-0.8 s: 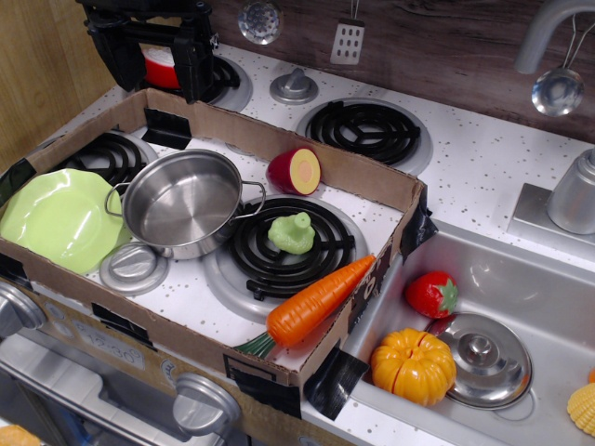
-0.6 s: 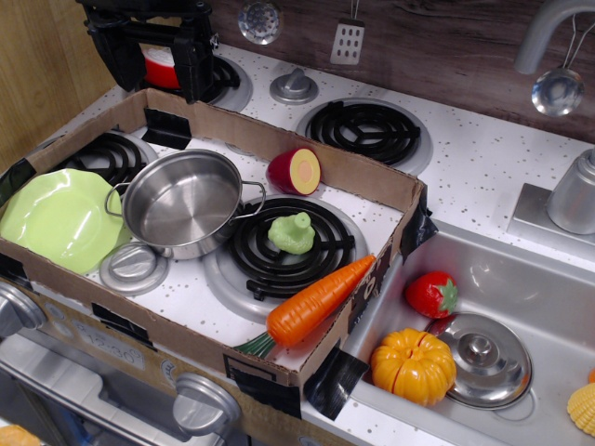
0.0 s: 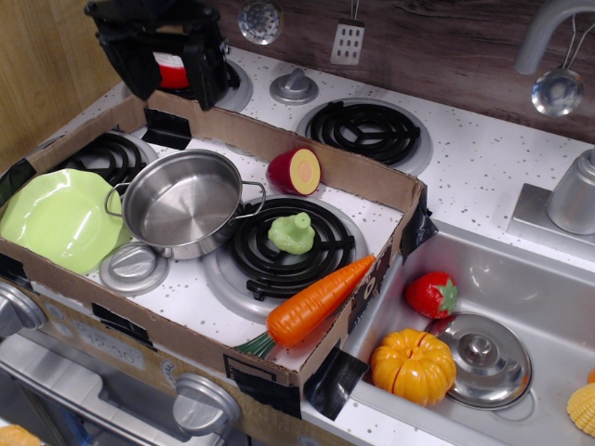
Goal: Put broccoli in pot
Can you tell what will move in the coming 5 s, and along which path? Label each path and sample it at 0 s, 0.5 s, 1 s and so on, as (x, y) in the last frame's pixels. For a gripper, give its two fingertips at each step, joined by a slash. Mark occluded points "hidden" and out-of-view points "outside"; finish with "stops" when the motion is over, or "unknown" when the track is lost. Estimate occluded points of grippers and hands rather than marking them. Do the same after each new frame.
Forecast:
green toy broccoli: (292, 233) (292, 233) (292, 233) (292, 233) (292, 233) (292, 234) (296, 235) (306, 210) (271, 169) (207, 150) (177, 220)
black robot gripper: (145, 98)/(208, 109) (200, 127)/(272, 137) (242, 159)/(318, 169) (264, 198)/(340, 209) (262, 218)/(333, 230) (266, 223)/(320, 233) (277, 228)/(309, 233) (289, 205)/(314, 209) (253, 159)/(280, 163) (184, 138)/(213, 140) (153, 131)/(201, 136)

